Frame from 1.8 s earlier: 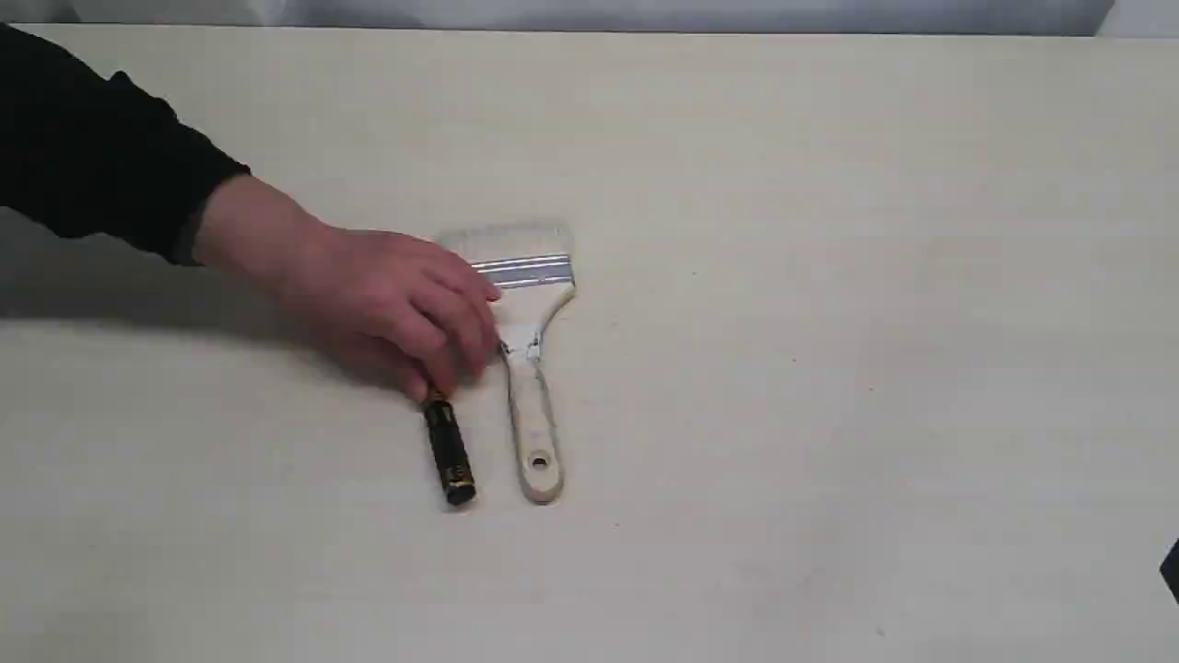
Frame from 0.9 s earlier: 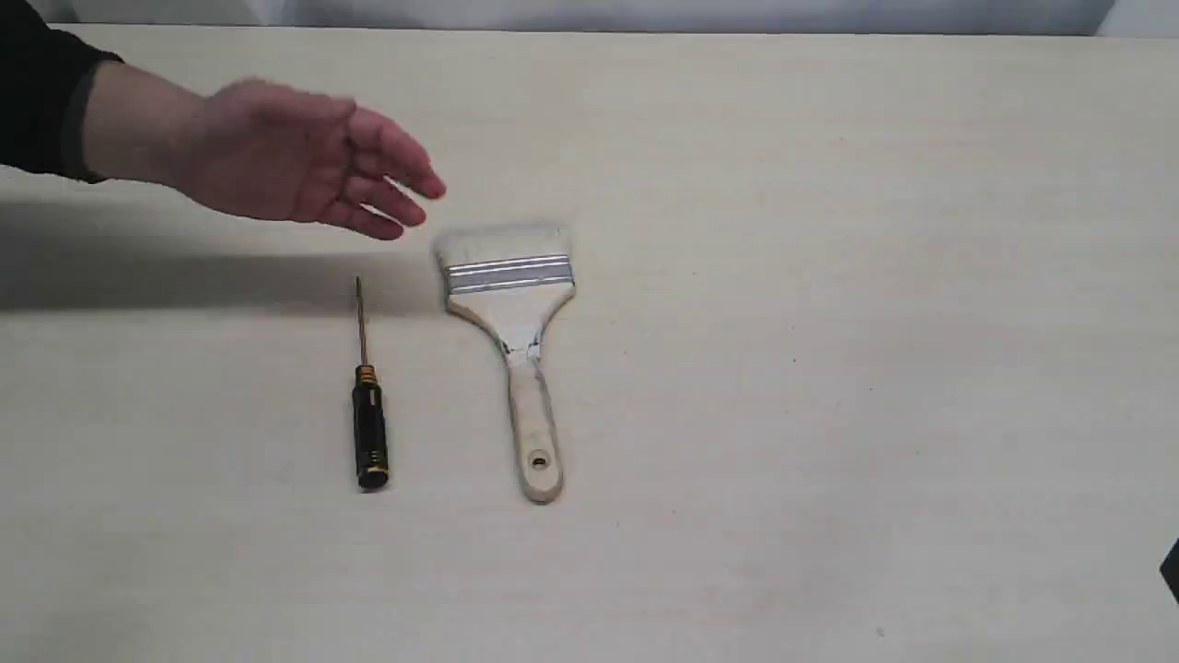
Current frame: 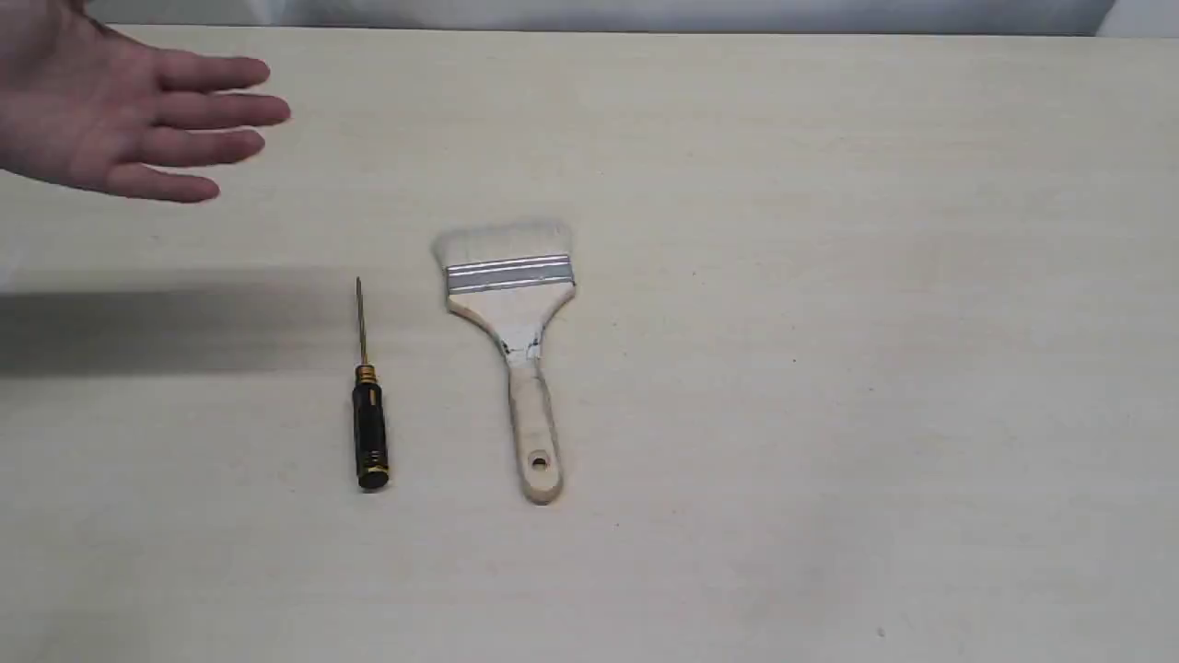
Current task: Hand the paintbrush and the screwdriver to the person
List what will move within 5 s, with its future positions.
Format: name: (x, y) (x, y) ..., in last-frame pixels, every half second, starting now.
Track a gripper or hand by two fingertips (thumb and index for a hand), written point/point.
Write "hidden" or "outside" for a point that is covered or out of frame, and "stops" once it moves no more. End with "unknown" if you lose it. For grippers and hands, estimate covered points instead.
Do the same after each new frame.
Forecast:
wide wooden paintbrush: (514, 343) (514, 343) (514, 343) (514, 343) (514, 343) (514, 343) (514, 343) (514, 343) (512, 341) (494, 330) (409, 203)
person's hand: (88, 0)/(269, 72) outside outside (228, 0)/(324, 61) (248, 1)/(336, 69) (267, 6)/(346, 84) (273, 11)/(349, 92) (278, 10)/(353, 88) (284, 18)/(360, 97) (290, 24)/(364, 105) (286, 33)/(359, 125)
robot's right gripper: outside outside outside outside outside (645, 184)/(661, 124) outside (464, 266)/(551, 218) (484, 396)/(552, 357) (503, 373)/(534, 351) (432, 109)/(477, 89)

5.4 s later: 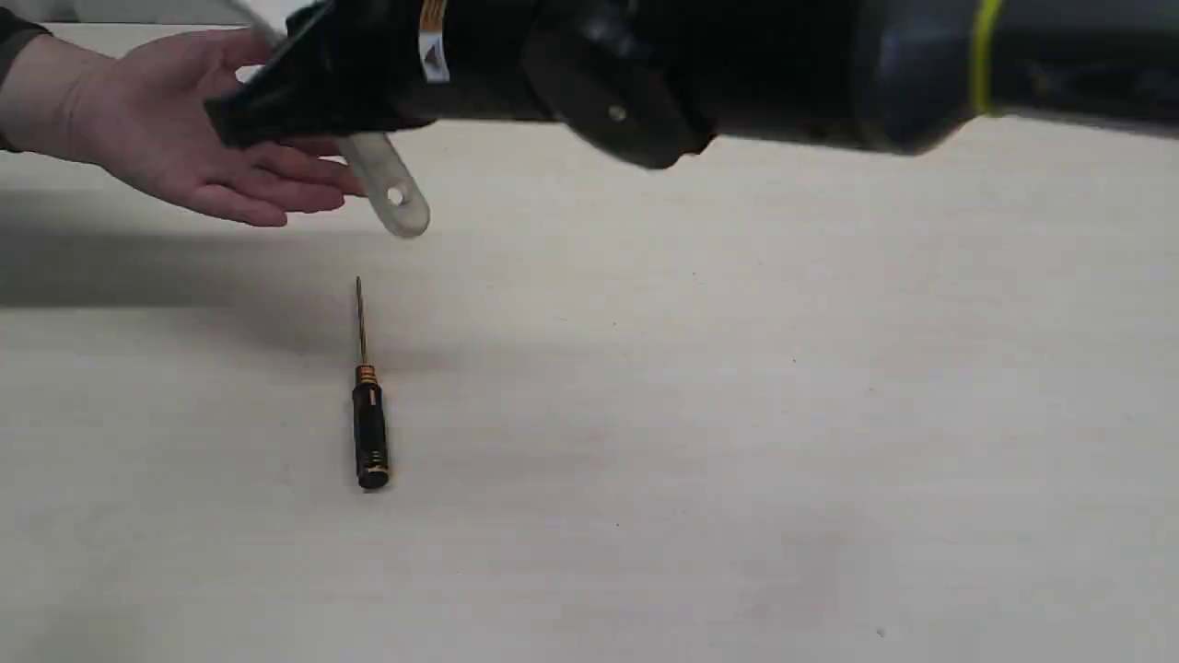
wide wooden paintbrush: (328, 77) (254, 153) (111, 199) hidden hidden hidden hidden hidden hidden hidden hidden
black and gold screwdriver: (368, 390) (368, 390) (368, 390) (368, 390) (367, 376) (329, 276) (157, 63) (112, 205) (59, 269) hidden hidden
person's hand: (280, 41)/(354, 144) (291, 66)/(343, 180) (118, 59)/(175, 184) outside (297, 1)/(379, 95) (318, 11)/(382, 126) (306, 46)/(374, 188) (193, 185)/(258, 269) (77, 276)/(136, 309) outside outside
robot's right gripper: (282, 77)/(327, 59) (274, 180)/(350, 144) (326, 109)/(429, 62) (324, 304)/(407, 258) (337, 453)/(401, 409) (318, 253)/(349, 231) (137, 106)/(174, 82) (196, 231)/(270, 178) (382, 65)/(390, 59) (608, 157)/(616, 151) (931, 282)/(939, 277)

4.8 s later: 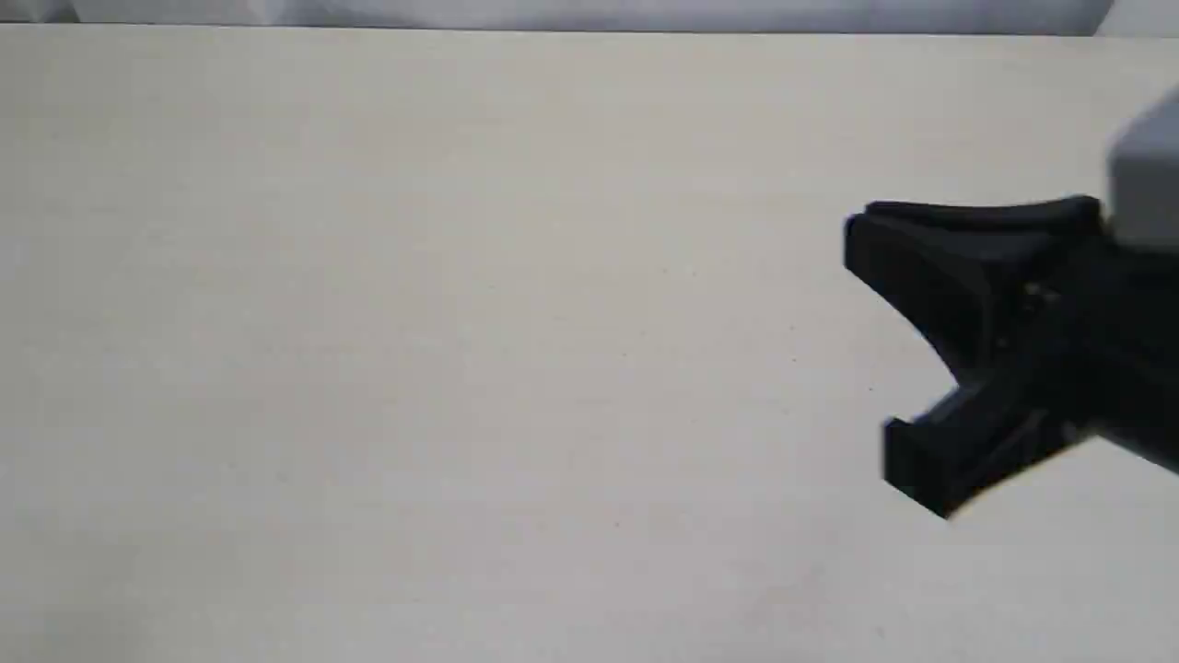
robot's right gripper: (840, 225)/(849, 220) (951, 363)/(957, 359) (1139, 283)/(1147, 281) outside outside outside outside outside outside outside outside

